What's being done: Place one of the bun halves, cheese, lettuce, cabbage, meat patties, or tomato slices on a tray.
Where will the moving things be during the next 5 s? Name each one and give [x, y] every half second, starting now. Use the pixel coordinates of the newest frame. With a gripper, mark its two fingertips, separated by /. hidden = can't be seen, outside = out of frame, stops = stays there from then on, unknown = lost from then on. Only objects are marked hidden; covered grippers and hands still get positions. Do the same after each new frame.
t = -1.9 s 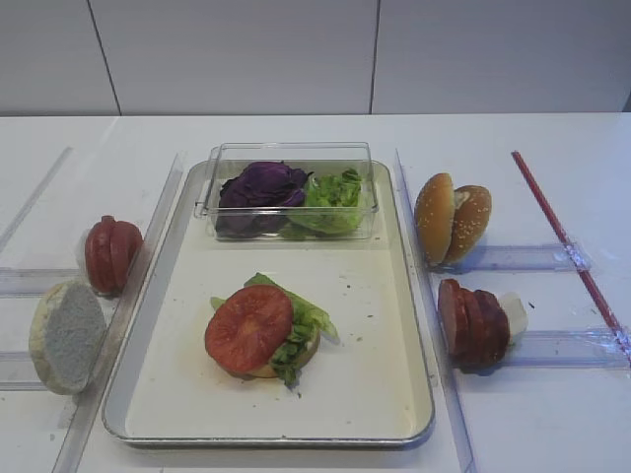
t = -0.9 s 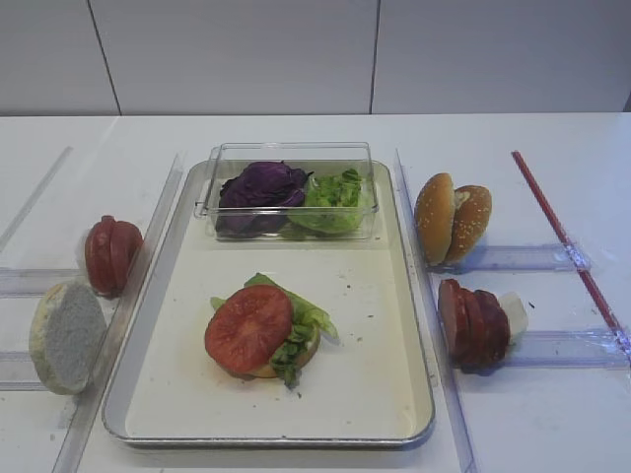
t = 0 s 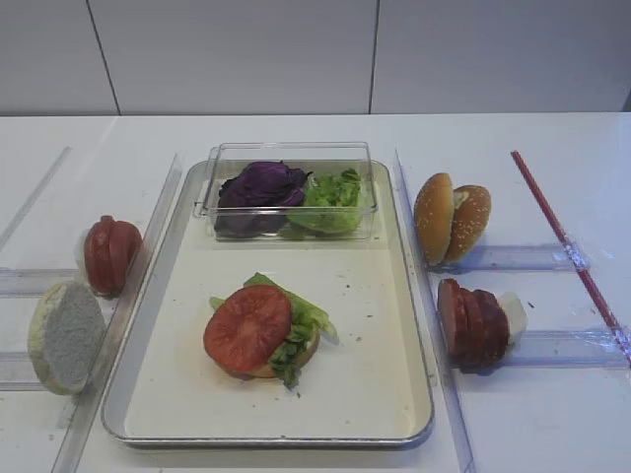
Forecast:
robot's right gripper: outside outside [585, 143]/outside [457, 197]/[524, 203] [430, 250]/[480, 253] [431, 270]/[477, 269] [433, 284]/[478, 282] [441, 287]/[473, 285] [441, 294]/[471, 292] [447, 294]/[465, 292] [447, 295]/[457, 294]

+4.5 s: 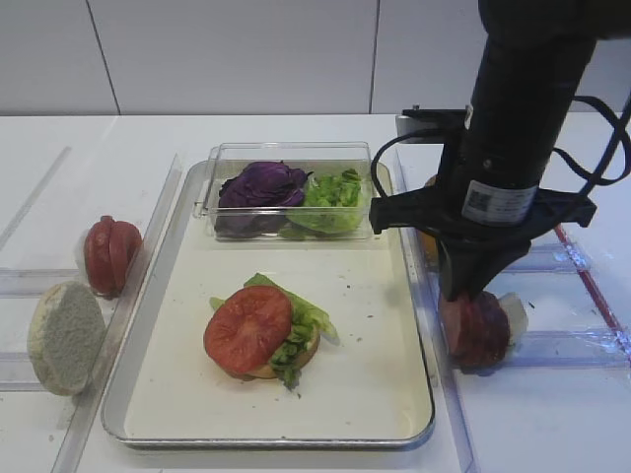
round pink meat slice: [454, 317] [454, 316] [454, 308] [452, 292] [449, 285] [438, 276] [420, 265] [368, 268] [322, 268] [289, 285] [277, 286]
robot's right gripper: [446, 294]/[465, 292] [447, 295]/[457, 294] [449, 279]/[459, 278] [448, 266]/[458, 265] [453, 253]/[463, 252] [438, 251]/[448, 249] [421, 237]/[429, 235] [362, 246]/[370, 245] [313, 241]/[320, 242] [302, 264]/[308, 266] [288, 262]/[292, 266]

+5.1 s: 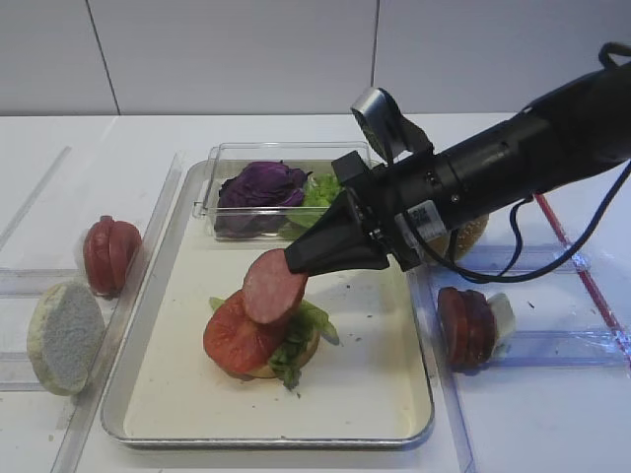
round pink meat slice: [275, 286] [269, 286] [267, 288] [262, 297] [262, 306] [263, 310] stops
robot's right gripper: [288, 262]/[292, 266] [284, 263]/[288, 267] [284, 269]/[288, 273] [283, 279]/[287, 283] [285, 290]/[289, 294] [284, 290]/[290, 296] [275, 279]/[297, 303] [275, 278]/[297, 302] [275, 259]/[299, 279] [263, 197]/[286, 217] [280, 132]/[310, 146]

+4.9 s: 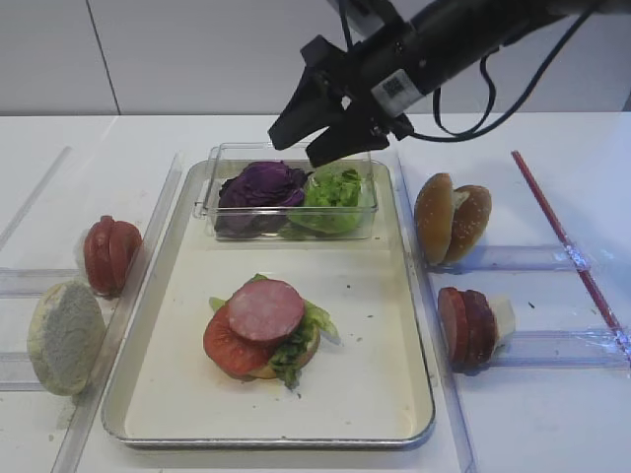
robot's right gripper: [277, 143]/[306, 158] [319, 126]/[354, 134] [431, 92]/[473, 83] [590, 99]/outside outside outside outside outside stops

